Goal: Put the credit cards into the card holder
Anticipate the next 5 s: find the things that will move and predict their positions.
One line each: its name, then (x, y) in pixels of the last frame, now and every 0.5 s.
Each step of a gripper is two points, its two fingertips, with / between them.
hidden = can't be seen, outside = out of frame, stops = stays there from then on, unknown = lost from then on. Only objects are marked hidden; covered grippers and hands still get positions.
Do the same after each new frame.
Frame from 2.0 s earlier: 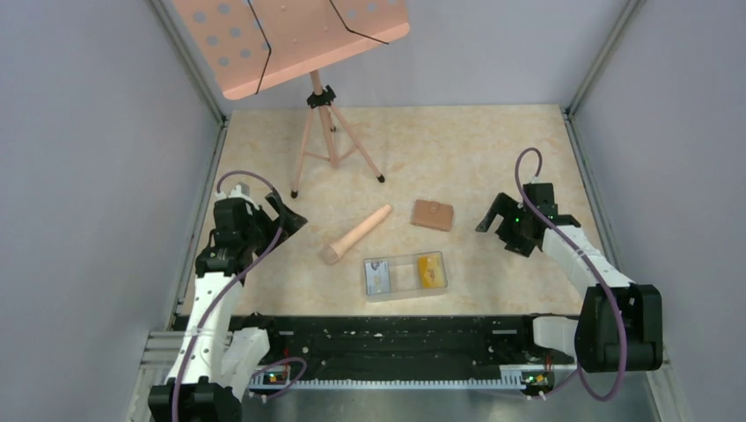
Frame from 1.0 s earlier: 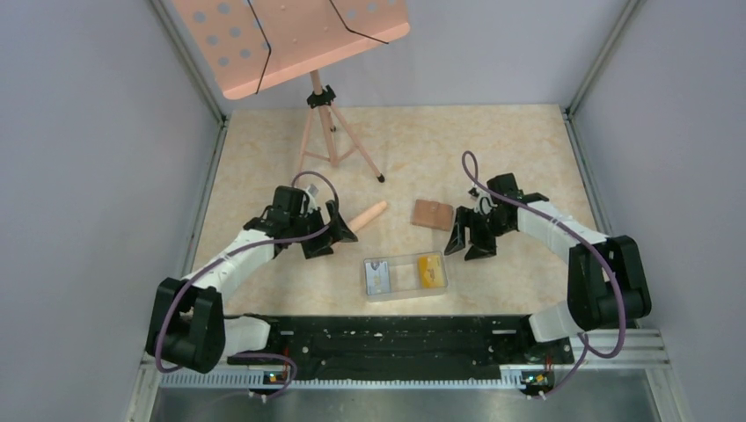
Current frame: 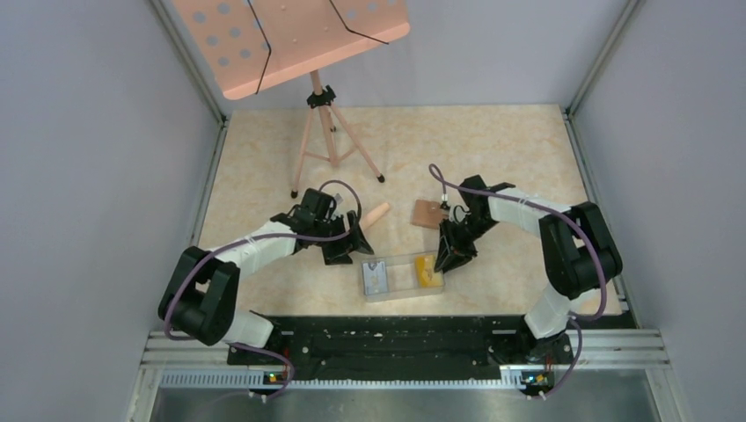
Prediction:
brown leather card holder: (432, 215) (432, 215) (432, 215) (432, 215) (431, 216) (424, 223) (426, 210) (429, 193) (423, 187) (417, 182) (414, 179)
clear plastic tray: (402, 276) (394, 265) (386, 253) (389, 251) (390, 250) (383, 252) stops
yellow credit card: (428, 272) (419, 259) (410, 246) (413, 243) (413, 241) (405, 242) stops
silver credit card: (374, 276) (367, 265) (359, 253) (362, 252) (362, 253) (356, 257) stops
robot's left gripper: (352, 261)/(372, 252) (360, 250)/(373, 244) (344, 238)/(366, 231) (351, 230)/(372, 226) (355, 235)/(375, 230) (357, 236)/(376, 230) (360, 232)/(379, 226) (378, 212)/(392, 203) (394, 197)/(402, 186) (398, 194)/(404, 183) (403, 193)/(407, 183)
robot's right gripper: (436, 270)/(440, 272) (426, 254)/(430, 255) (419, 240)/(432, 241) (437, 199)/(460, 202) (430, 203)/(447, 205) (432, 224)/(441, 226) (436, 224)/(436, 224) (438, 188)/(438, 188) (432, 185)/(432, 185) (426, 171)/(426, 171) (424, 181)/(424, 181)

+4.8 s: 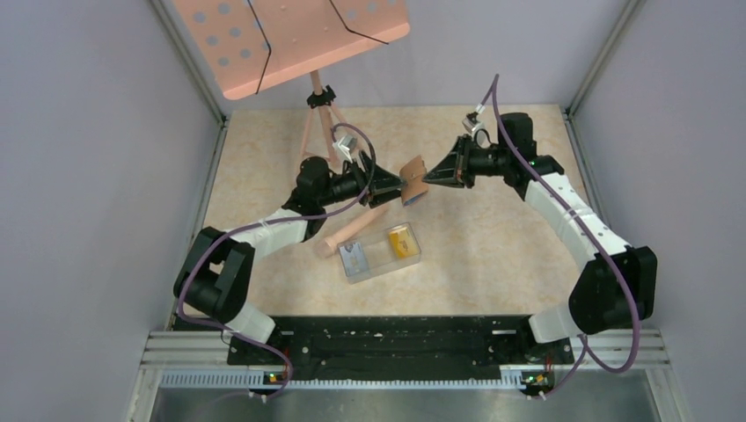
brown leather card holder: (414, 180) (414, 177) (413, 176) (408, 182) (398, 186) (391, 216) stops
robot's left gripper: (402, 192)/(406, 182) (403, 192)/(407, 182) (407, 188)/(408, 178) (408, 187)/(408, 186) (396, 192)/(396, 192) (389, 221)/(389, 221) (383, 224)/(383, 224) (383, 223)/(383, 223) (384, 224)/(384, 224) (384, 222)/(384, 222) (373, 223)/(390, 219)
robot's right gripper: (424, 179)/(424, 179) (424, 180)/(424, 180) (423, 173)/(424, 173) (424, 185)/(424, 185) (411, 189)/(426, 196) (387, 201)/(411, 201) (389, 218)/(405, 215) (418, 223)/(430, 221) (413, 222)/(428, 223) (405, 219)/(412, 220) (405, 215)/(405, 215)

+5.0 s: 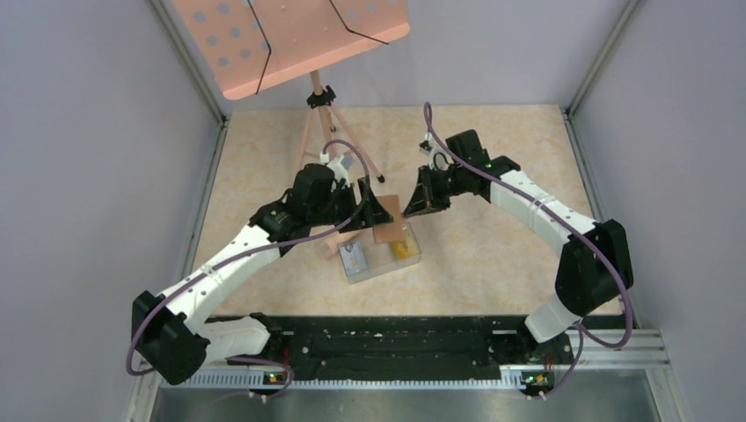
brown leather card holder: (388, 219) (394, 189) (395, 210) (397, 223) (397, 223) (399, 220) (403, 220) (406, 216) (409, 211) stops
robot's left gripper: (371, 222)/(391, 218) (344, 191)/(372, 200) (365, 184)/(385, 207) (393, 186)/(402, 213) (397, 206)/(397, 206) (395, 198)/(395, 198) (401, 198)/(401, 198) (380, 189)/(394, 193) (351, 204)/(375, 205) (365, 219)/(385, 218) (368, 219)/(387, 217)
robot's right gripper: (405, 214)/(405, 214) (401, 182)/(402, 182) (402, 198)/(402, 198) (401, 200)/(401, 200) (400, 199)/(400, 199) (420, 194)/(430, 189) (413, 206)/(417, 202) (410, 201)/(410, 201) (415, 193)/(415, 193) stops

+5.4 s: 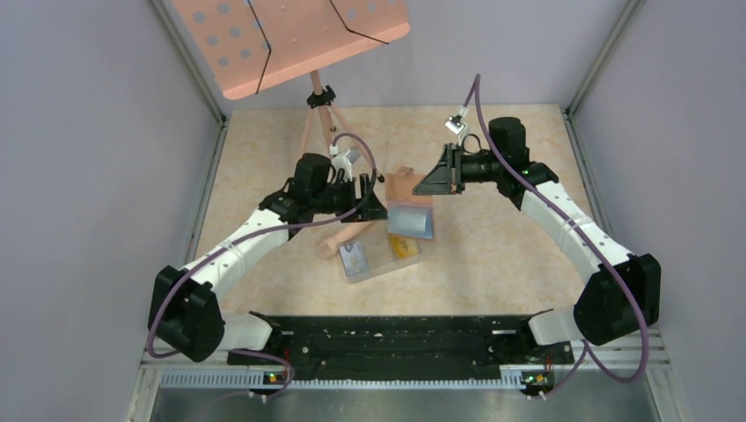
brown leather card holder: (409, 206) (408, 213) (405, 216) (402, 215) (388, 219) (385, 226) (387, 223) (397, 206) (397, 214) (395, 226) (396, 232)
robot's left gripper: (375, 217)/(390, 215) (382, 207)/(394, 207) (393, 203)/(401, 202) (398, 203)/(399, 203) (385, 207)/(385, 207) (385, 217)/(385, 217) (385, 213)/(390, 212) (388, 216)/(388, 216) (382, 220)/(382, 219) (383, 239)/(383, 239) (382, 239)/(384, 239)
robot's right gripper: (414, 190)/(414, 190) (413, 197)/(413, 197) (411, 200)/(411, 200) (410, 194)/(410, 195) (415, 190)/(420, 193) (399, 211)/(404, 211) (398, 204)/(399, 204) (413, 188)/(413, 189) (417, 202)/(427, 206) (413, 210)/(417, 213) (412, 214)/(412, 214)

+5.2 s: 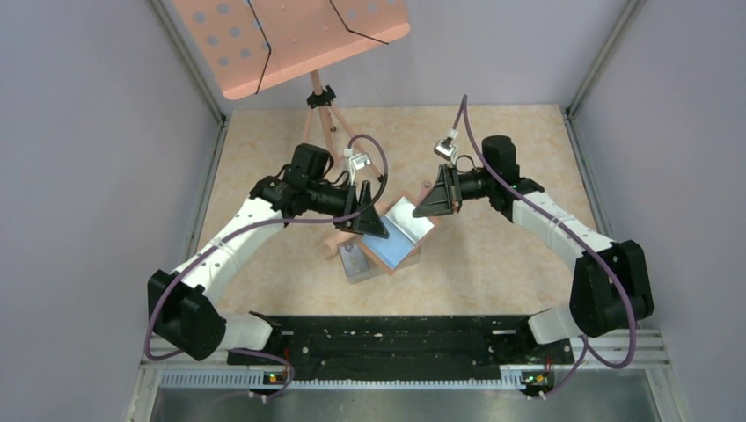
brown leather card holder: (396, 234) (434, 223) (450, 229) (452, 241) stops
robot's left gripper: (377, 234)/(388, 234) (366, 211)/(384, 212) (368, 208)/(386, 207) (372, 211)/(388, 210) (368, 206)/(390, 204) (357, 218)/(381, 213) (363, 248)/(384, 237) (372, 246)/(390, 236) (380, 244)/(392, 238) (382, 244)/(389, 239) (379, 250)/(385, 247)
robot's right gripper: (413, 213)/(413, 213) (451, 207)/(451, 207) (470, 219)/(470, 219) (472, 238)/(473, 241) (489, 233)/(502, 242) (471, 217)/(483, 221) (449, 239)/(453, 239) (453, 248)/(457, 249) (439, 236)/(449, 240) (406, 236)/(414, 240) (397, 243)/(402, 246)

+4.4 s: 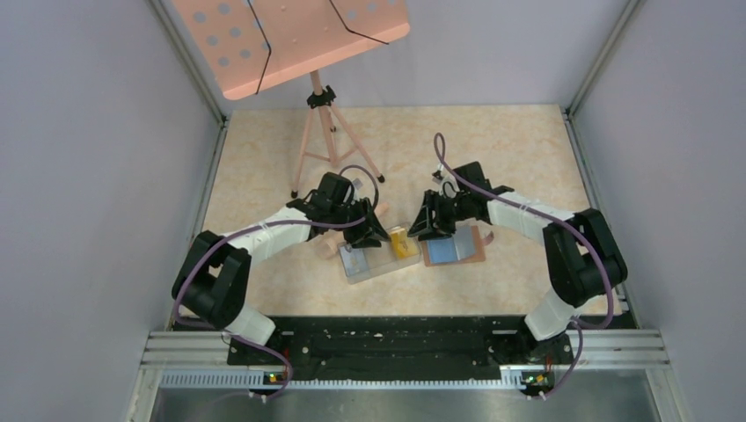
clear plastic tray: (380, 253) (374, 256) (369, 258) (369, 256) (365, 252) stops
silver credit card: (353, 259) (347, 260) (343, 261) (342, 259) (338, 251) stops
robot's left gripper: (381, 244)/(390, 239) (382, 247)/(388, 244) (371, 254)/(379, 250) (375, 249)/(383, 246) (376, 244)/(385, 242) (377, 248)/(384, 246) (379, 247)/(382, 246) (381, 247)/(381, 247) (381, 246)/(381, 246) (383, 246)/(386, 246) (392, 243)/(395, 242)
robot's right gripper: (409, 234)/(417, 238) (399, 240)/(405, 243) (396, 246)/(401, 249) (402, 242)/(410, 244) (402, 250)/(410, 253) (401, 250)/(404, 252) stops

